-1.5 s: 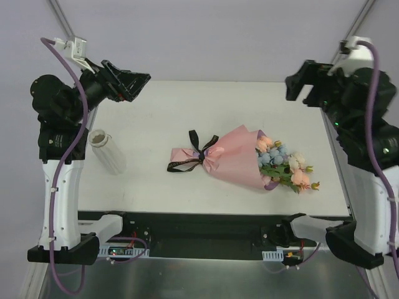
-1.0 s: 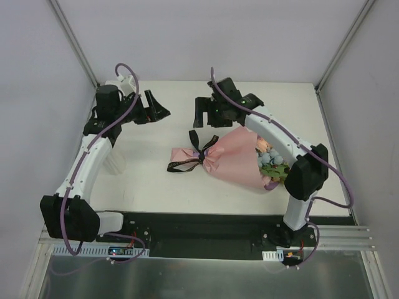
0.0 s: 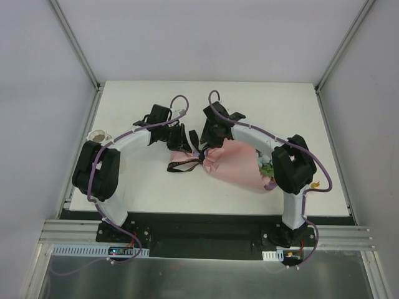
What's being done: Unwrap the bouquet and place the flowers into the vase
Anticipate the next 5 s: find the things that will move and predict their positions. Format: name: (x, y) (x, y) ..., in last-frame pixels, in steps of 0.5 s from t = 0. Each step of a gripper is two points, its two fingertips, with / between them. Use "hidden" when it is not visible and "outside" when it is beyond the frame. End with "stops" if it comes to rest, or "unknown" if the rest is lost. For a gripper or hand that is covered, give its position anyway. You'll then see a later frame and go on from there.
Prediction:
black ribbon with gold lettering: (193, 154) (193, 155) (192, 156) (193, 155) (199, 146) (204, 136) (207, 125) (195, 158) (192, 171) (193, 173) (195, 174)
robot's right gripper: (202, 143)/(210, 145) (202, 144)/(209, 148) (205, 148)/(205, 148) (203, 143)/(203, 143) (202, 130)/(202, 130) (214, 110)/(214, 110) (222, 88)/(222, 88) (182, 142)/(182, 142) (194, 187)/(194, 186) (202, 162)/(212, 159) (204, 157)/(213, 153)

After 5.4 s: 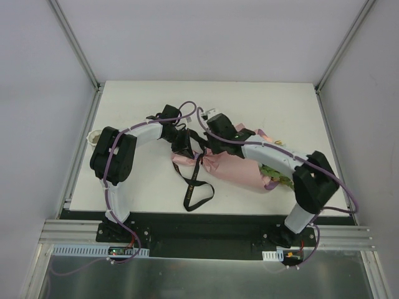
black ribbon with gold lettering: (195, 173) (197, 169) (195, 170) (195, 171) (195, 171) (195, 168) (195, 164) (198, 153) (207, 111) (218, 86) (215, 111)
robot's right gripper: (214, 147)/(214, 147) (209, 113)/(212, 114) (202, 152)/(205, 151) (202, 158)/(204, 157) (201, 157)/(203, 157) (202, 157)/(202, 157) (200, 153)/(200, 153) (199, 130)/(199, 130) (218, 50)/(218, 50) outside (225, 56)/(225, 56)

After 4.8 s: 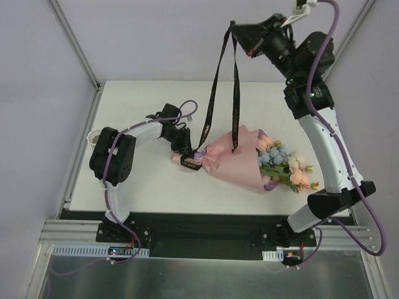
black ribbon with gold lettering: (218, 101) (209, 131) (200, 157) (197, 162) (197, 151) (176, 133) (141, 103) (121, 96) (118, 109) (120, 114) (122, 115)
robot's left gripper: (193, 156)/(194, 156) (185, 130)/(196, 134) (194, 131)/(199, 154) (208, 137)/(203, 161) (211, 139)/(213, 145) (187, 110)/(187, 110) (124, 37)/(125, 36) (104, 45)/(104, 44) (106, 79)/(106, 79) (98, 95)/(118, 87) (166, 97)/(182, 99)
robot's right gripper: (231, 26)/(231, 26) (224, 92)/(224, 92) (209, 133)/(209, 133) (198, 128)/(198, 128) (207, 101)/(207, 101) (208, 95)/(224, 93) (214, 130)/(234, 125) (214, 137)/(233, 131) (212, 160)/(229, 153) (216, 160)/(233, 154) (217, 170)/(236, 166)

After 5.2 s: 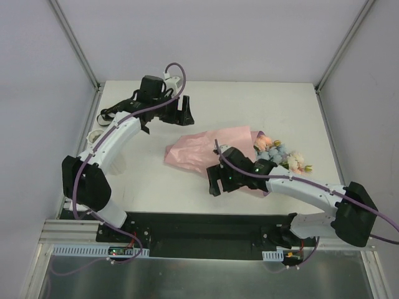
pink and purple wrapping paper: (224, 159) (223, 156) (223, 151) (223, 146) (224, 148) (222, 152) (220, 156) (217, 161) stops
peach rose stem: (263, 171) (263, 171) (263, 164) (262, 156) stops
bunch of blue, pink and white flowers: (261, 161) (261, 161) (258, 155) (255, 147) stops
robot's left gripper: (180, 118)/(194, 121) (186, 132)/(201, 136) (193, 138)/(206, 140) (196, 139)/(208, 141) (199, 141)/(210, 143) (199, 140)/(211, 142) (197, 129)/(209, 134) (204, 141)/(215, 146) (207, 146)/(218, 154) (206, 144)/(217, 152) (205, 143)/(216, 151)
robot's right gripper: (211, 191)/(228, 185) (222, 188)/(241, 188) (226, 168)/(245, 169) (230, 162)/(249, 162) (243, 135)/(256, 149) (240, 149)/(240, 149) (220, 191)/(226, 191) (219, 188)/(235, 180) (235, 165)/(251, 171) (235, 156)/(245, 162) (222, 129)/(222, 129)

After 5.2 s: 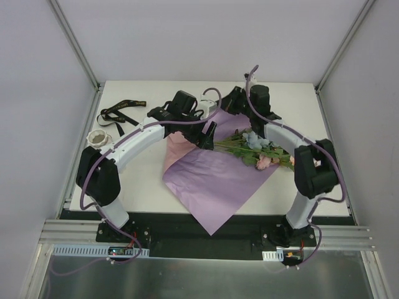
pink and purple wrapping paper: (216, 162) (214, 159) (214, 158) (212, 158) (209, 158) (207, 158) stops
peach rose stem: (262, 154) (262, 154) (262, 154) (262, 154) (262, 154) (262, 154) (262, 154) (262, 154) (262, 154) (261, 152) (260, 145)
robot's left gripper: (202, 139)/(214, 148) (198, 138)/(211, 148) (191, 145)/(199, 154) (166, 128)/(171, 132) (140, 114)/(156, 118) (143, 108)/(163, 112) (162, 112)/(180, 119) (165, 113)/(182, 120) (168, 115)/(185, 122) stops
robot's right gripper: (216, 103)/(216, 103) (214, 91)/(219, 94) (226, 101)/(239, 105) (234, 129)/(248, 132) (174, 144)/(181, 145) (146, 152)/(152, 152) (199, 136)/(206, 141) (227, 137)/(230, 144) (229, 142)/(230, 148) (227, 145)/(228, 149) (227, 145)/(227, 147)

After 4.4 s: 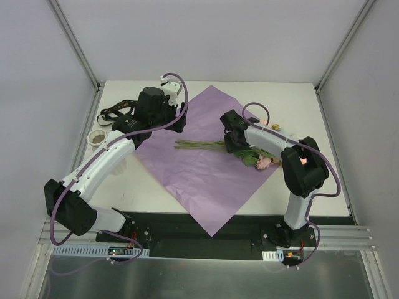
peach rose stem: (262, 154) (260, 147) (260, 137) (258, 116) (230, 99) (219, 93) (218, 93) (190, 78) (134, 62) (72, 55) (30, 50)
robot's left gripper: (168, 115)/(186, 122) (169, 115)/(186, 122) (169, 115)/(186, 123) (178, 118)/(194, 127) (203, 121)/(210, 128) (220, 129)/(224, 134) (224, 124)/(227, 127) (216, 124)/(216, 124) (94, 75)/(95, 75) (47, 83)/(48, 83) (57, 84)/(59, 84)
robot's right gripper: (228, 144)/(229, 149) (227, 145)/(228, 148) (228, 143)/(229, 143) (229, 131)/(230, 131) (230, 145)/(231, 145) (226, 147)/(226, 147) (224, 149)/(225, 149) (218, 154)/(233, 141) (227, 154)/(245, 141) (224, 156)/(241, 143) (224, 155)/(241, 142)

